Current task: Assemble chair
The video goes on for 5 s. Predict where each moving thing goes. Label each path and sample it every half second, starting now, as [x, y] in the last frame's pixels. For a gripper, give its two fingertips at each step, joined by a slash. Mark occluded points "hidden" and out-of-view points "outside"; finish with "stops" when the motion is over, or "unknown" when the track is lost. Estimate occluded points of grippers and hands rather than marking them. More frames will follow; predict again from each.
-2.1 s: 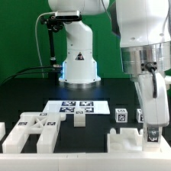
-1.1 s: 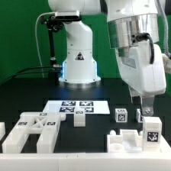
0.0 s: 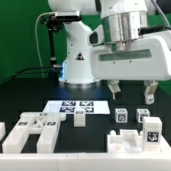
white chair leg: [80, 117] [80, 117] [80, 117] [80, 117] [80, 117] [80, 117] [80, 117] [80, 117] [80, 116] [81, 113] [82, 110]
gripper: [122, 100]/[145, 103] [99, 108]/[128, 109] [97, 111]/[126, 109] [73, 110]/[100, 108] [73, 110]/[99, 107] [65, 110]/[90, 109] [71, 113]/[95, 113] [71, 113]/[95, 113] [68, 118]/[92, 119] [75, 118]/[85, 119] [75, 118]/[85, 119]

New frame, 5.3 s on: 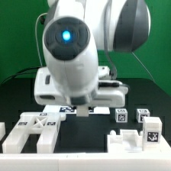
white chair leg: [83, 108] [83, 103] [99, 100] [101, 106] [107, 109] [113, 112] [116, 120] [118, 127] [119, 131] [118, 132] [119, 133]
gripper: [77, 111]/[88, 111] [73, 104]/[85, 104] [94, 94]/[107, 94] [95, 95]/[109, 95] [96, 87]/[110, 87] [107, 99]/[122, 99] [108, 109]/[123, 109] [112, 114]/[127, 114] [113, 120]/[127, 120] [109, 121]/[130, 121] [103, 121]/[136, 122]

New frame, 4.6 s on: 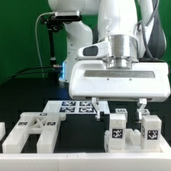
white chair leg: [151, 133] [152, 133] [152, 133] [152, 132] [153, 132] [153, 132] [153, 133] [154, 135] stops
gripper: [105, 121]/[134, 122] [103, 121]/[136, 122] [99, 116]/[133, 116] [104, 120]/[138, 119] [106, 124]/[135, 124] [113, 123]/[127, 124] [113, 123]/[124, 127] [114, 124]/[121, 130] [103, 123]/[130, 128] [104, 125]/[138, 126] [108, 126]/[130, 126]

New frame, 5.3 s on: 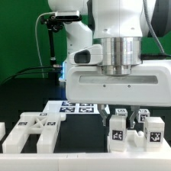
gripper: [111, 126]/[126, 127] [114, 125]/[123, 129] [116, 125]/[121, 129] [104, 126]/[135, 129] [102, 128]/[133, 129] [111, 128]/[123, 130] [115, 127]/[116, 131] [112, 126]/[125, 133] [106, 128]/[133, 131] [109, 130]/[128, 130] [111, 128]/[121, 131]

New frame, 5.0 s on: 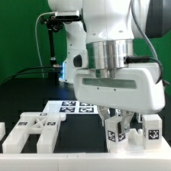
gripper: [111, 128]/[121, 131] [118, 127]/[118, 133] [118, 126]/[117, 134] [118, 99]/[122, 107] [118, 100]/[122, 108] [111, 103]/[130, 106] [106, 105]/[132, 107] [94, 114]/[126, 113] [94, 118]/[125, 118] [97, 148]/[127, 149] [104, 149]/[124, 150]

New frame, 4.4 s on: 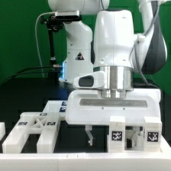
white chair leg: [117, 134] [118, 135] [118, 135] [118, 135] [109, 127] [101, 122] [95, 121] [90, 125] [85, 130] [83, 134] [85, 135]
white chair leg: [152, 134] [153, 134] [153, 134] [153, 134] [143, 129] [135, 123] [128, 121] [123, 126] [118, 131] [115, 135] [117, 136]
white chair seat: [134, 146] [134, 146] [135, 146] [135, 146] [124, 139] [116, 131] [110, 125] [105, 123] [101, 121] [98, 121] [100, 123]
gripper: [96, 145]/[127, 146] [101, 149]/[128, 150] [108, 150]/[110, 150] [108, 150]/[110, 150] [107, 149]/[109, 149] [86, 120]/[88, 120] [86, 116]/[87, 116] [79, 113]/[81, 113] [76, 116]/[78, 116] [76, 120]/[78, 120] [76, 123]/[78, 123]

